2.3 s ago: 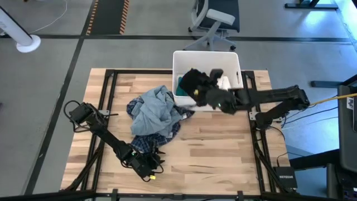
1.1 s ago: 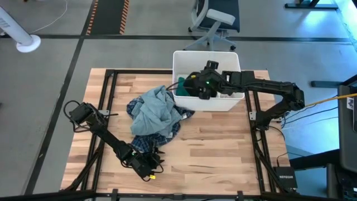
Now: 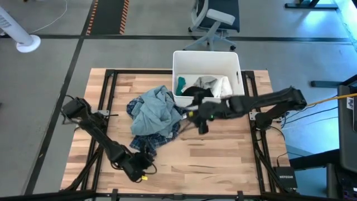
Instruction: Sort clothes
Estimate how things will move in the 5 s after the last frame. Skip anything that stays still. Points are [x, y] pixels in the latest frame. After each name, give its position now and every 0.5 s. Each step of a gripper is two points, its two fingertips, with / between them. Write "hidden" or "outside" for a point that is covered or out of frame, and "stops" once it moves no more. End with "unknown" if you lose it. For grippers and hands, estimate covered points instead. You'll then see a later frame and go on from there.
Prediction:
light blue shirt: [155, 112] [155, 112] [155, 112] [156, 113] [158, 115] stops
blue plaid garment: [156, 124] [156, 124] [156, 125] [158, 126] [160, 128] [162, 129] stops
robot's left gripper: [156, 153]/[155, 159] [145, 130]/[146, 137] [134, 103]/[137, 109] [145, 111]/[147, 117] [153, 118]/[154, 124] [152, 119]/[152, 125] [154, 118]/[155, 124] [154, 118]/[155, 124] [154, 118]/[155, 124] [156, 121]/[156, 127] [155, 122]/[156, 127]
robot's right gripper: [188, 118]/[187, 106] [180, 133]/[177, 124] [173, 129]/[169, 123] [168, 126]/[163, 122] [166, 126]/[161, 122] [172, 127]/[167, 124] [168, 129]/[163, 129] [166, 136]/[161, 137] [163, 128]/[158, 130] [157, 125]/[152, 126] [156, 125]/[155, 125]

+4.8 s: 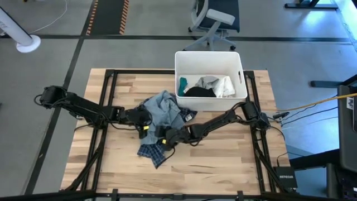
light blue shirt: [161, 115] [159, 115] [164, 106] [172, 94] [179, 83] [181, 82] stops
robot's left gripper: [156, 122]/[156, 128] [149, 118]/[150, 124] [138, 102]/[140, 108] [136, 103]/[139, 108] [136, 103]/[138, 108] [136, 104]/[139, 109] [141, 109]/[142, 115] [143, 101]/[146, 109] [150, 105]/[152, 112] [157, 105]/[157, 106] [160, 94]/[160, 95]
robot's right gripper: [156, 126]/[152, 126] [154, 122]/[153, 121] [154, 95]/[153, 95] [183, 46]/[183, 45] [210, 51]/[211, 49] [209, 67]/[211, 62] [211, 66]/[214, 56] [213, 67]/[217, 56] [214, 70]/[216, 58] [210, 80]/[210, 69] [190, 96]/[187, 87]

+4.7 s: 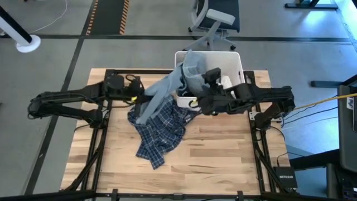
light blue shirt: [182, 82] [184, 84] [185, 84] [195, 78] [204, 74] [206, 77] stops
robot's left gripper: [157, 98]/[157, 99] [165, 99]/[165, 99] [169, 98]/[169, 98] [166, 90]/[166, 91] [154, 88]/[156, 95] [149, 98]/[151, 104] [149, 102]/[151, 108] [149, 104]/[151, 110] [146, 108]/[147, 114] [147, 110]/[149, 116] [148, 115]/[150, 120]
robot's right gripper: [204, 85]/[203, 74] [181, 98]/[178, 89] [176, 96]/[173, 88] [186, 74]/[186, 73] [227, 62]/[227, 61] [230, 78]/[231, 75] [226, 72]/[233, 62] [218, 80]/[223, 68] [206, 112]/[206, 100] [202, 138]/[201, 127] [195, 150]/[193, 140]

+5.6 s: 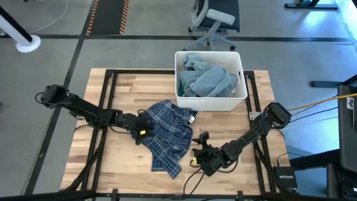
blue plaid garment: [167, 135] [167, 135] [168, 135] [169, 136] [169, 139] [169, 141] [169, 140] [170, 132] [171, 121] [177, 106] [201, 74]
robot's left gripper: [154, 129]/[154, 135] [147, 125]/[147, 132] [135, 119]/[137, 125] [152, 129]/[153, 135] [164, 136]/[163, 142] [166, 137]/[165, 144] [164, 137]/[163, 143] [160, 139]/[160, 145] [154, 133]/[154, 140] [150, 129]/[150, 136] [150, 129]/[150, 136]
robot's right gripper: [193, 149]/[192, 140] [192, 147]/[192, 137] [190, 141]/[191, 131] [178, 144]/[177, 135] [168, 141]/[166, 133] [165, 142]/[162, 134] [163, 138]/[162, 137] [168, 136]/[168, 135] [175, 125]/[175, 124] [179, 94]/[179, 93] [218, 28]/[219, 26]

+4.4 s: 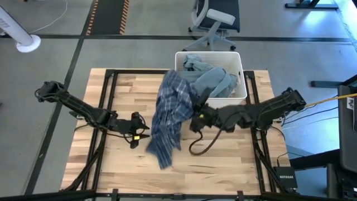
blue plaid garment: [172, 112] [196, 80] [221, 48] [232, 33] [219, 44] [208, 68] [206, 74] stops
robot's left gripper: [150, 129]/[150, 136] [150, 129]/[150, 136] [150, 125]/[151, 132] [150, 124]/[151, 131] [150, 120]/[151, 127] [150, 120]/[151, 127] [150, 121]/[151, 127] [150, 122]/[151, 129] [151, 122]/[152, 129] [150, 120]/[151, 125] [142, 120]/[142, 121]
robot's right gripper: [178, 102]/[179, 101] [204, 41]/[205, 39] [244, 16]/[245, 15] outside [235, 21]/[236, 20] [213, 56]/[213, 55] [203, 77]/[203, 76] [203, 80]/[204, 72] [206, 79]/[207, 67] [205, 112]/[205, 99] [213, 121]/[214, 109]

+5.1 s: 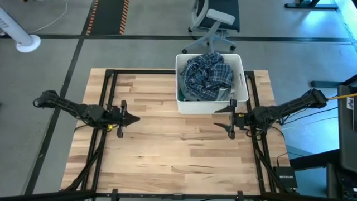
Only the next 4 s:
robot's left gripper: [141, 119]/[141, 120] [141, 120]/[141, 120] [141, 115]/[141, 115] [138, 114]/[138, 114] stops
robot's right gripper: [213, 123]/[214, 112] [214, 126]/[214, 126] [215, 120]/[215, 120] stops

